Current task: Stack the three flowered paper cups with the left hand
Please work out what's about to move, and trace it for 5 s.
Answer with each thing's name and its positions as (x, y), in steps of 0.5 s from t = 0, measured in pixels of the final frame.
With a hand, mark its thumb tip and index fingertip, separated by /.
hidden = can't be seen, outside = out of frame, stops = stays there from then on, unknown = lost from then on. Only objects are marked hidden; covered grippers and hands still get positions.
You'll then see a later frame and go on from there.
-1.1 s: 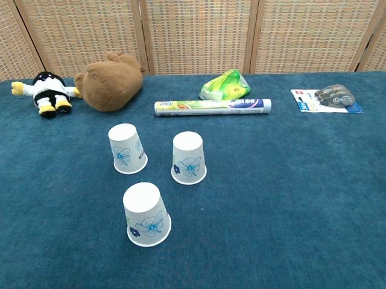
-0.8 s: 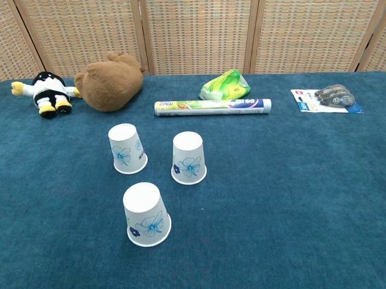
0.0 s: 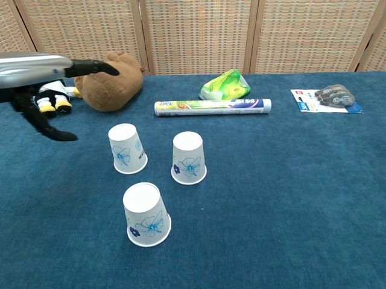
white flowered paper cup: (188, 158) (188, 158) (188, 158) (187, 160) (186, 144) (151, 113) (109, 113) (117, 126) (125, 144) stops
five-fingered robot hand: (77, 138)/(118, 73) (140, 151)/(175, 101) (167, 168)/(194, 129) (179, 164)/(193, 135) (179, 149)/(191, 119) (141, 118)/(151, 86) (98, 117)/(108, 87) (101, 127)/(118, 87) (98, 136)/(132, 74) (94, 194)/(150, 136) (111, 216)/(161, 172)

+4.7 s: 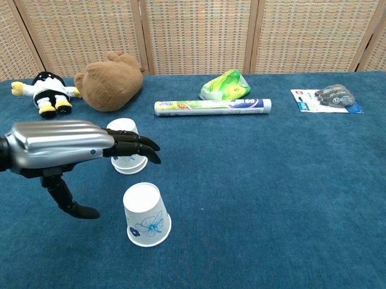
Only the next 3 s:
white flowered paper cup: (147, 215) (148, 210) (147, 186) (126, 116) (106, 106) (117, 123) (125, 141)
five-fingered robot hand: (99, 215)/(160, 163) (119, 216)/(162, 178) (134, 196)/(160, 169) (115, 125)/(136, 98) (97, 112)/(114, 88) (96, 112)/(116, 73) (86, 105)/(113, 43)

